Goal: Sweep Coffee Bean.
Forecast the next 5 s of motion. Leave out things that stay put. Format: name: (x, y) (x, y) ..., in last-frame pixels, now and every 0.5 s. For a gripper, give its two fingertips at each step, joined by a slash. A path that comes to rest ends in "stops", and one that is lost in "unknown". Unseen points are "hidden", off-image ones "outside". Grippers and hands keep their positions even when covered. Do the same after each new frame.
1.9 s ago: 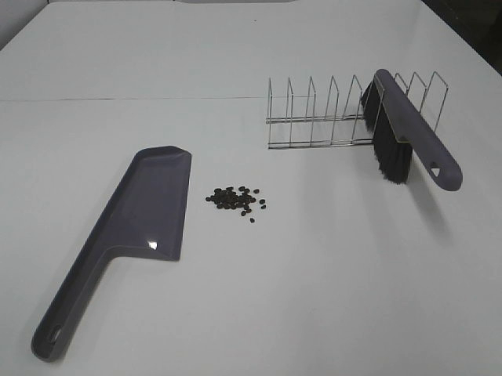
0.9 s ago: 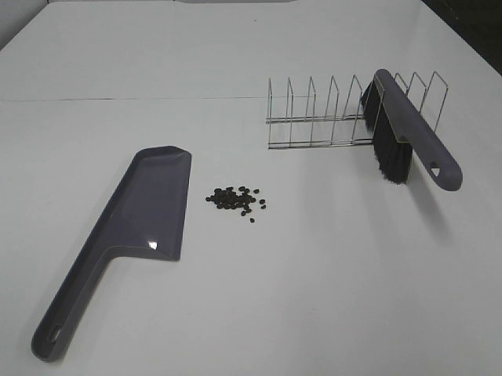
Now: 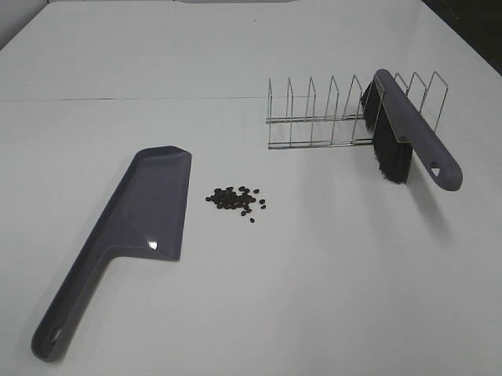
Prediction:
left gripper: outside outside outside outside outside outside outside (0, 251)/(9, 266) (10, 259)/(66, 274) (28, 279)/(111, 296) (53, 285)/(121, 297)

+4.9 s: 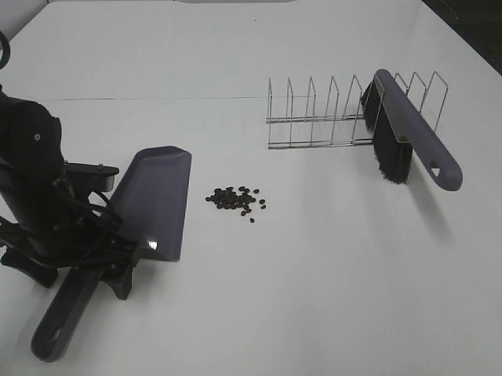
gray dustpan: (125, 233) (132, 233) (134, 233) (121, 226) (113, 221) (113, 220) (113, 220) (112, 223) (110, 226) stops
left gripper: (49, 286)/(123, 298) (78, 278)/(108, 286) (79, 274)/(106, 282) (64, 265)/(89, 275) (56, 261)/(82, 269) (56, 260)/(82, 269) (56, 260)/(82, 269) (54, 262)/(80, 271) (52, 265)/(78, 274) stops
right gripper: outside outside outside outside outside outside (493, 148)/(500, 153) (403, 121)/(464, 125) (362, 128)/(427, 126) (361, 133)/(420, 128) (364, 136)/(418, 130)

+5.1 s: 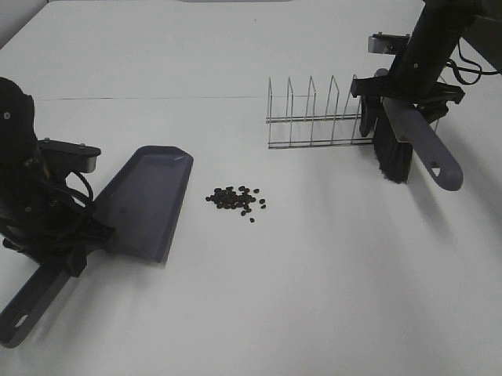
gray dustpan: (108, 228) (108, 228) (108, 228) (117, 216) (131, 218) stops
gray brush with black bristles: (406, 132) (409, 133) (410, 132) (440, 99) (457, 127) (429, 154) (394, 179) (343, 202) (270, 219) (197, 213) (177, 184)
pile of coffee beans: (235, 201) (235, 201) (235, 201) (235, 201) (235, 201) (235, 201) (235, 201) (234, 201) (233, 201) hidden (146, 201)
left gripper: (51, 267)/(77, 277) (51, 267)/(77, 277) (51, 267)/(77, 277) (60, 256)/(86, 265) (74, 253)/(97, 263) stops
right gripper: (364, 136)/(418, 130) (382, 135)/(412, 129) (388, 132)/(410, 127) (411, 106)/(439, 101) (428, 143)/(459, 136) (400, 162)/(429, 156) (365, 178)/(391, 172) (314, 197)/(339, 191) (242, 213)/(267, 208) (173, 199)/(204, 199) (160, 180)/(191, 180)

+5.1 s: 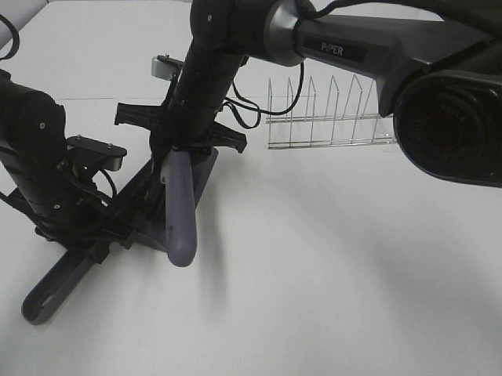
gray brush with black bristles: (175, 180) (211, 130) (215, 106) (261, 103) (366, 159) (440, 184) (434, 190) (417, 177) (404, 158) (392, 139) (384, 125)
left gripper: (76, 251)/(99, 263) (76, 251)/(99, 263) (76, 251)/(99, 263) (76, 253)/(99, 264) (75, 254)/(99, 265) (75, 259)/(99, 270) (75, 262)/(99, 273) stops
right gripper: (158, 177)/(189, 177) (192, 134)/(222, 130) (193, 112)/(224, 107) (231, 108)/(264, 101) (333, 167)/(365, 159) (411, 195)/(443, 187) (410, 199)/(438, 192) (394, 183)/(420, 176) (382, 163)/(407, 157) (371, 144)/(396, 139) (363, 130)/(387, 126)

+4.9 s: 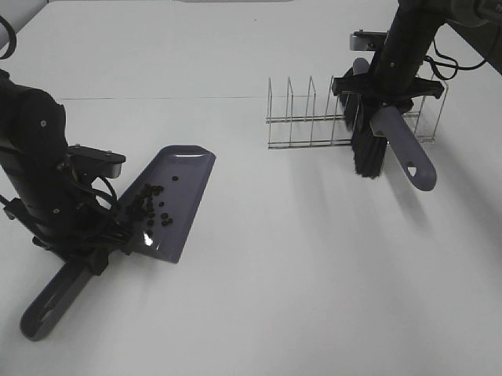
left gripper: (74, 264)/(98, 275) (74, 265)/(98, 275) (72, 268)/(97, 277) (72, 269)/(98, 277) (74, 266)/(100, 274) (49, 235)/(88, 243) (20, 200)/(74, 209) outside outside outside outside
right gripper: (363, 130)/(387, 126) (361, 124)/(388, 120) (357, 93)/(393, 94) (369, 68)/(411, 74) (424, 131)/(476, 134) outside outside outside outside outside outside

